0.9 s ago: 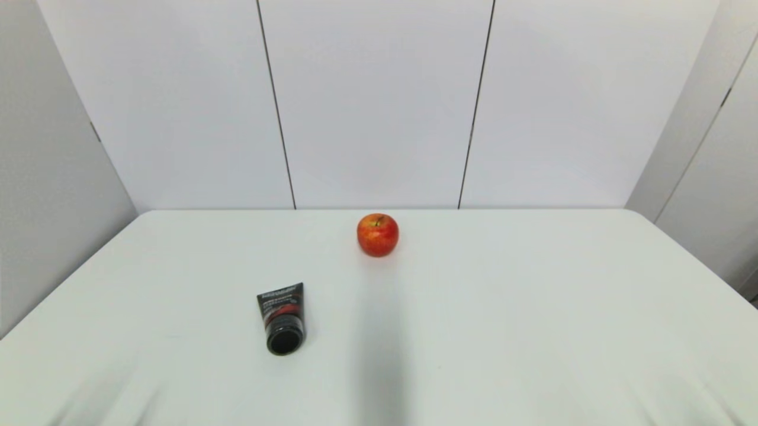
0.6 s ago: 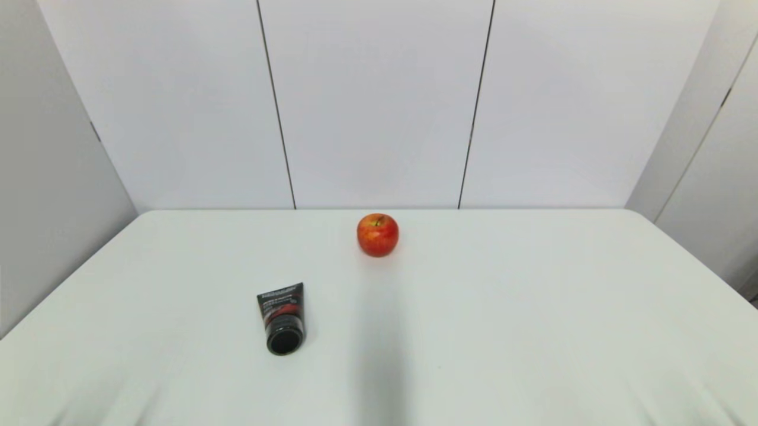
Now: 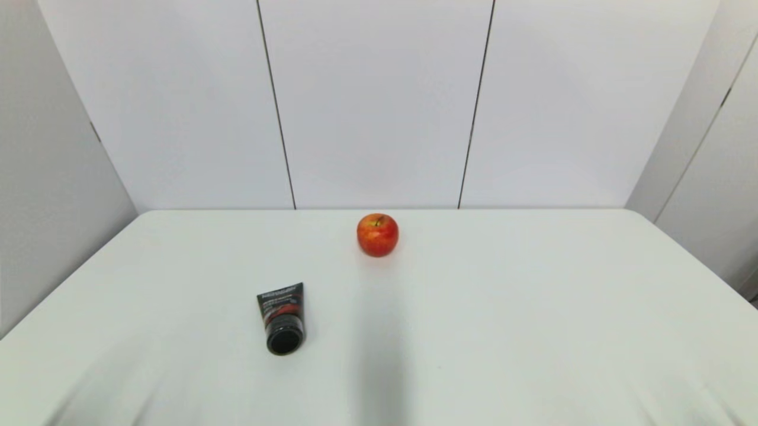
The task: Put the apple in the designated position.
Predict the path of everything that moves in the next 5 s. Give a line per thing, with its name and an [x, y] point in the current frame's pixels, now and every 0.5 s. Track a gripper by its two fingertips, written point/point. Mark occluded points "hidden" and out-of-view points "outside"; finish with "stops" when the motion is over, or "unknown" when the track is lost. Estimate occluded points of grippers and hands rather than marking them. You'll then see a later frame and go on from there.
red apple: [378, 234] [378, 234] [378, 234] [378, 234] [378, 234] [378, 234] [378, 234] [378, 234] [380, 235] [369, 219] [330, 208]
robot's left gripper: outside outside/[86, 295] [218, 177]/[268, 213] [300, 197]/[335, 229] [324, 206]/[354, 235] [344, 219]/[372, 247] [354, 218]/[381, 245] [369, 220]/[397, 246] [378, 228]/[398, 248] [377, 222]/[397, 240] [333, 194]/[356, 211]

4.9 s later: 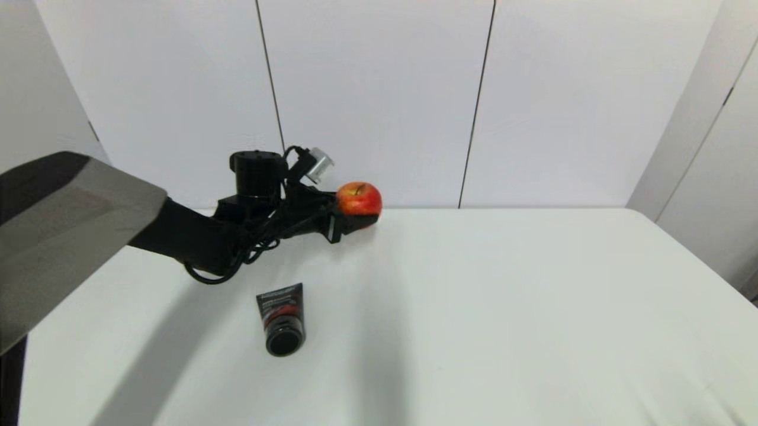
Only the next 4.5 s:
red apple: [359, 205] [254, 220] [188, 262] [187, 301] [194, 310] stops
robot's left gripper: [355, 197]/[377, 215] [247, 214]/[274, 230] [184, 257]/[217, 271] [181, 298]/[213, 313] [184, 299]/[220, 317] [180, 297]/[220, 317] [138, 299]/[189, 324] [4, 379]/[92, 404] outside outside

